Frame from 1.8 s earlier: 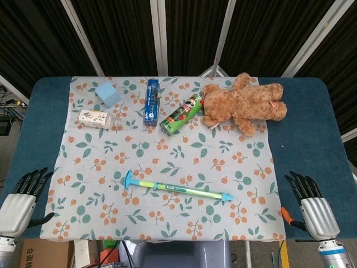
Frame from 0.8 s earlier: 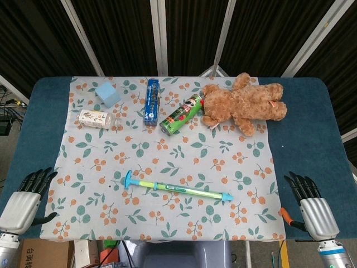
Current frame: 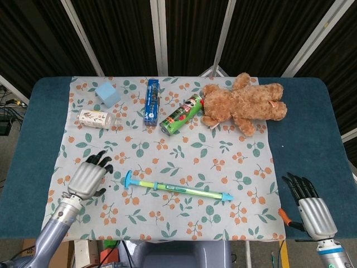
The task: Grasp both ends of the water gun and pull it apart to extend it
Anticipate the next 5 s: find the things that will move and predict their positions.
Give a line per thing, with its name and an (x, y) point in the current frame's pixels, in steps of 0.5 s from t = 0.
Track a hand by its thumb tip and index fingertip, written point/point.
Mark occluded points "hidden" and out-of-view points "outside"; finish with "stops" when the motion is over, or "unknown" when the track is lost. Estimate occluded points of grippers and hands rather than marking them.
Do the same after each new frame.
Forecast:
green and blue water gun: (177, 189) (177, 189) (177, 189) (177, 190) (176, 190) (177, 190) (184, 190) stops
left robot hand: (105, 189)/(111, 173) (132, 189)/(138, 174) (134, 187)/(138, 175) (134, 187)/(138, 176) (133, 186)/(137, 176) (133, 185)/(136, 176) (140, 187)/(142, 179) stops
right robot hand: (279, 209)/(282, 176) (282, 209)/(286, 176) (282, 208)/(286, 176) (282, 208)/(286, 176) (281, 208)/(285, 176) (274, 204)/(276, 172) (242, 202)/(240, 173) (227, 202)/(224, 179) (230, 203)/(227, 184) (230, 208)/(223, 185) (226, 206)/(221, 189)

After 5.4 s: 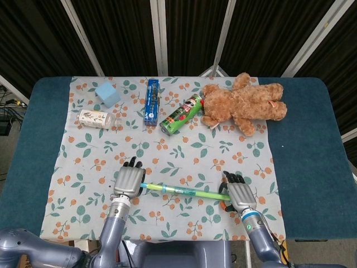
green and blue water gun: (186, 191) (187, 191) (187, 192) (188, 190) (187, 186) (187, 182) (188, 179) (188, 178) stops
left robot hand: (142, 188)/(143, 181) (142, 189)/(144, 182) (143, 189)/(144, 183) (144, 190)/(144, 184) (141, 189)/(142, 183) (134, 186)/(134, 179) (125, 183)/(125, 177) (117, 182)/(116, 176) (109, 182)/(109, 174) (107, 186)/(111, 166) (102, 193)/(108, 157)
right robot hand: (221, 202)/(220, 192) (223, 202)/(221, 193) (225, 202)/(223, 193) (229, 197)/(226, 189) (230, 191)/(230, 182) (239, 187)/(239, 178) (248, 184)/(248, 175) (256, 183)/(256, 173) (261, 183)/(260, 173) (261, 187)/(259, 170) (262, 189)/(261, 155)

